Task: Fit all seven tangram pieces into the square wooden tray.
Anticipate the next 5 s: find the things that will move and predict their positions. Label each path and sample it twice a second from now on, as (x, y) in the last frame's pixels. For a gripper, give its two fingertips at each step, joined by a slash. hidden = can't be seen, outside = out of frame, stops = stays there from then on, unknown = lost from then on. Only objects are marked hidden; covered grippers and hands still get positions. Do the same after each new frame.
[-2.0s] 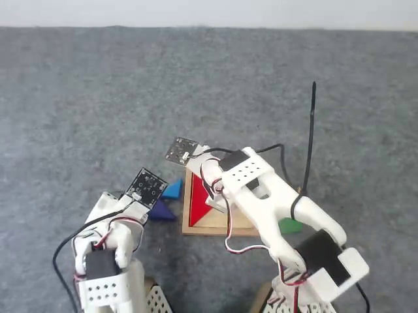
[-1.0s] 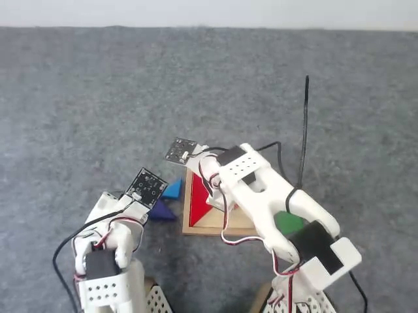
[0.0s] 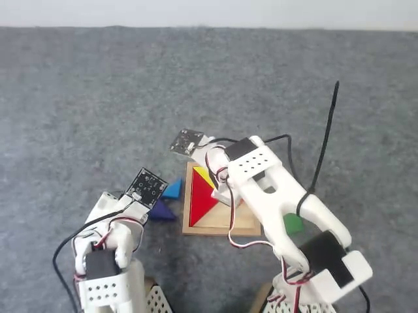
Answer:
square wooden tray: (223, 199) (223, 199) (223, 199) (240, 194) (240, 194) (240, 194) (246, 192) (250, 191) stops
large red triangle: (201, 198) (201, 198) (202, 198) (219, 194) (219, 194) (219, 194) (224, 194) (229, 193) stops
large yellow triangle: (220, 177) (220, 177) (221, 177) (235, 173) (235, 173) (235, 173) (240, 172) (244, 171) stops
orange parallelogram: (244, 188) hidden hidden hidden (257, 183) hidden hidden hidden (265, 180) hidden hidden
green square: (289, 222) (289, 222) (289, 222) hidden (296, 220) (296, 220) hidden hidden (315, 222) hidden hidden
right gripper: (238, 193)/(257, 168) (238, 195)/(260, 170) (239, 197)/(262, 172) (255, 188)/(276, 147) (272, 176)/(302, 129) (246, 201)/(269, 151) (252, 194)/(280, 144) (259, 187)/(293, 136) (260, 190)/(295, 137) (253, 199)/(284, 152) (260, 192)/(292, 145)

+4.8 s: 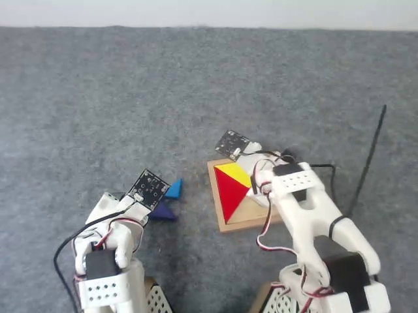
square wooden tray: (250, 191) (255, 189) (259, 187) (259, 187) (259, 187) (260, 187) (263, 186) (257, 187) (241, 190) (230, 188) (240, 184)
large red triangle: (229, 193) (236, 193) (240, 194) (240, 194) (240, 194) (241, 193) (244, 193) (238, 193) (220, 195) (209, 191) (219, 186)
large yellow triangle: (244, 171) (247, 170) (249, 170) (249, 170) (249, 170) (250, 169) (252, 169) (247, 169) (232, 171) (221, 168) (233, 163)
orange parallelogram: hidden hidden (271, 175) (271, 175) (271, 175) (272, 175) (273, 174) (268, 175) (252, 178) (242, 174) (251, 175)
left gripper: (128, 203)/(123, 199) (128, 203)/(123, 199) (128, 203)/(123, 199) (128, 203)/(123, 199) (128, 203)/(123, 199) (128, 203)/(123, 199) (128, 203)/(123, 199) (128, 203)/(123, 199) (128, 203)/(123, 199) (128, 203)/(124, 199) (132, 203)/(136, 208)
right gripper: (258, 196)/(288, 151) (264, 187)/(298, 136) (271, 182)/(306, 129) (278, 181)/(310, 136) (285, 180)/(315, 142) (288, 178)/(314, 148) (290, 176)/(313, 153) (284, 176)/(304, 160) (266, 178)/(284, 169) (255, 174)/(272, 169) (275, 165)/(292, 162)

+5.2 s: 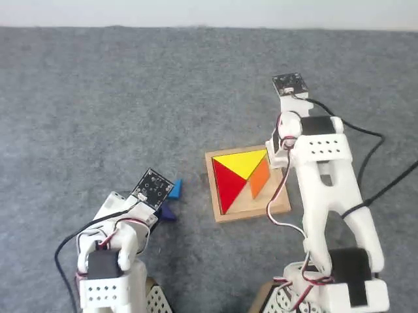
small light blue triangle: (172, 190) (172, 190) (172, 190) (173, 190) (174, 189) (173, 188) (172, 188) (172, 188) (177, 185) (180, 181) (181, 179)
dark purple triangle: (159, 211) (159, 211) (159, 211) (159, 211) (158, 211) (154, 212) (151, 213) (150, 213) (165, 204) (175, 198) (176, 196)
left gripper: (135, 204)/(144, 214) (136, 203)/(155, 213) (138, 202)/(166, 212) (142, 203)/(171, 207) (144, 201)/(173, 202) (140, 203)/(165, 205) (129, 209)/(151, 218) (116, 216)/(135, 233) (143, 206)/(162, 218) (159, 193)/(179, 200) (162, 184)/(172, 197)
right gripper: (289, 162)/(307, 158) (291, 170)/(308, 166) (292, 178)/(309, 173) (293, 180)/(310, 175) stops

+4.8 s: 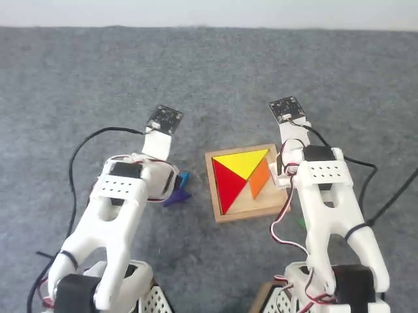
dark purple triangle: (176, 196) (176, 196) hidden (176, 195) (172, 195) (172, 195) (170, 196) (167, 196) (165, 196) (166, 197) (166, 192)
left gripper: (159, 183)/(179, 188) (167, 185)/(161, 211) (166, 186)/(159, 214) (171, 183)/(165, 210) (167, 181)/(159, 215) (168, 182)/(163, 213) (167, 183)/(168, 207) (163, 180)/(163, 205) (157, 177)/(153, 207) (160, 180)/(154, 212) (155, 186)/(157, 214)

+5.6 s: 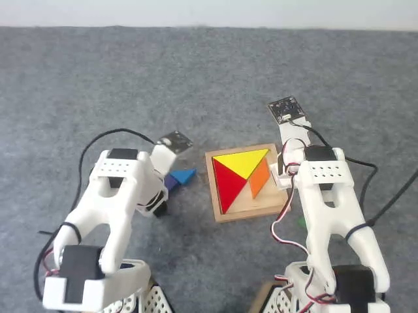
dark purple triangle: (167, 184) (167, 183) (166, 183) (168, 184) (169, 190) (167, 198) stops
left gripper: (148, 193)/(161, 215) (143, 188)/(153, 207) (145, 177)/(143, 192) (155, 174)/(154, 189) (156, 178)/(151, 202) (151, 186)/(146, 220) (164, 189)/(163, 218) (164, 184)/(162, 210) (164, 181)/(161, 210) (166, 180)/(163, 211) (168, 181)/(166, 210)

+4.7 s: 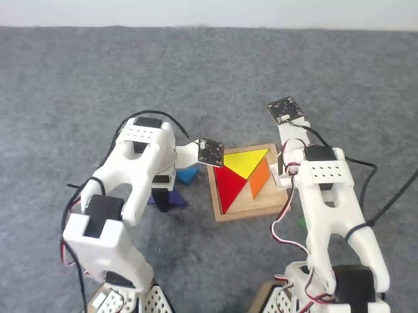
dark purple triangle: (170, 199) (170, 199) (170, 199) (170, 199) (170, 199) (173, 197) (176, 198) (178, 200) (178, 201) stops
left gripper: (167, 181)/(165, 211) (168, 181)/(167, 210) (169, 181)/(169, 209) (166, 183)/(168, 212) (165, 185)/(168, 213) (165, 186)/(168, 208) (166, 188)/(167, 210) (174, 189)/(173, 213) (176, 190)/(174, 216) stops

